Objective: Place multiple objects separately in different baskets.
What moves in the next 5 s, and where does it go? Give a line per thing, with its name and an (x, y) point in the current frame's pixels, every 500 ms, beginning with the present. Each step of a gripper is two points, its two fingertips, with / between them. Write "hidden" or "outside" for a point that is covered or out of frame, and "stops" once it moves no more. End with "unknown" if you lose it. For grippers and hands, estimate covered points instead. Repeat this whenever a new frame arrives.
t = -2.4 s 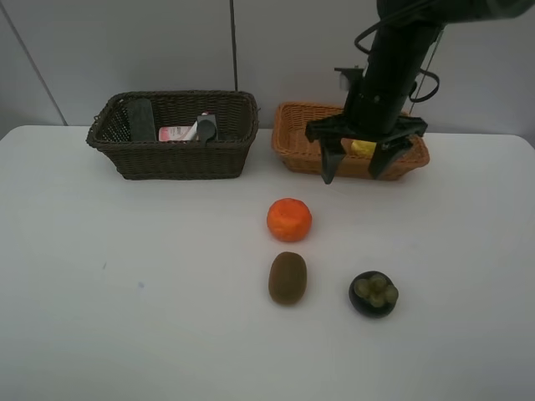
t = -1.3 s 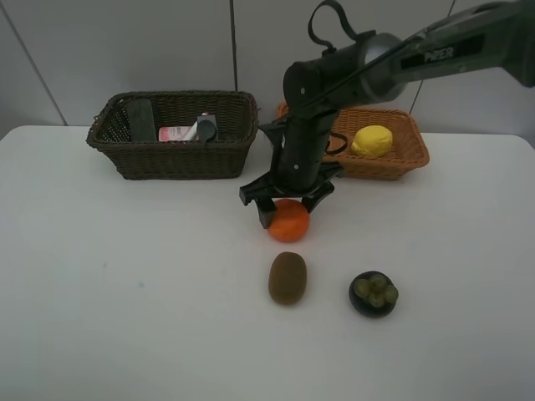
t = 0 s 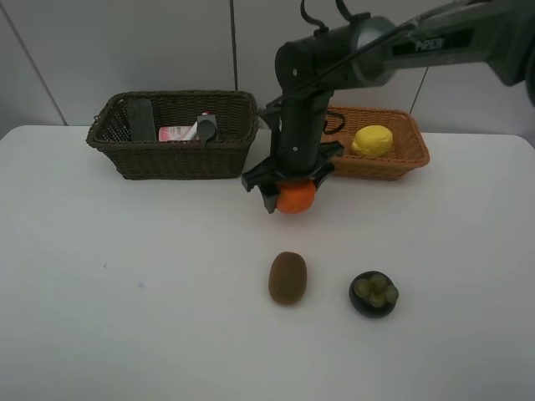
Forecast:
orange: (294, 193) (330, 141) (338, 137) (340, 138) (341, 140) (342, 141) (342, 141) hidden (342, 141) hidden hidden
yellow lemon: (372, 141) (372, 141) (379, 143) (380, 143) stops
black robot gripper: (271, 212)/(313, 194) (309, 148)/(351, 140) (317, 140)/(360, 137) (293, 196)/(342, 186) (269, 251)/(325, 234) (255, 288)/(314, 267) (258, 292)/(316, 273) (259, 295)/(316, 277) (261, 286)/(318, 271) (262, 286)/(318, 274) (272, 286)/(315, 275)

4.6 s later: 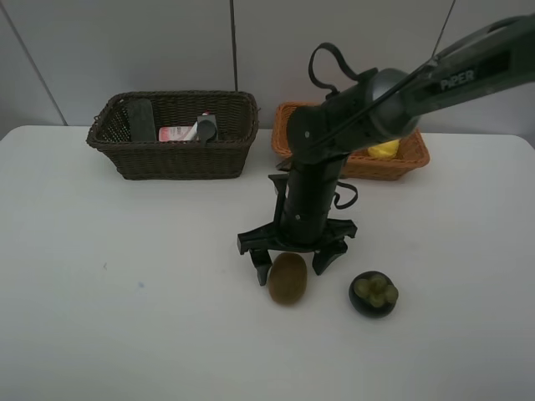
brown kiwi: (288, 278) (296, 277) (311, 214) (337, 135) (370, 93) (364, 132) stops
black robot gripper: (262, 286)/(318, 275) (274, 284)/(316, 272) (288, 222)/(329, 209) (317, 137)/(356, 128) (352, 84)/(390, 85) (356, 107)/(405, 110) (376, 159)/(433, 164) (364, 268)/(426, 260) (344, 281)/(403, 270) (344, 302)/(400, 288) (347, 318)/(403, 303)

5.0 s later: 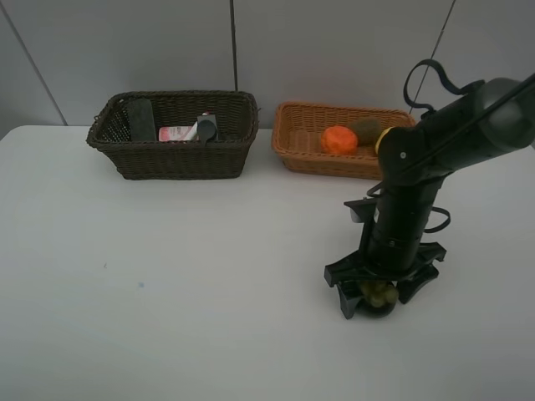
dark mangosteen: (373, 294) (382, 292) (375, 229) (376, 136) (374, 120) (364, 148) stops
black robot gripper: (348, 319)/(403, 304) (359, 318)/(403, 305) (347, 253)/(395, 239) (354, 152)/(396, 147) (358, 113)/(401, 113) (395, 109)/(446, 112) (477, 118)/(525, 125) outside outside outside outside

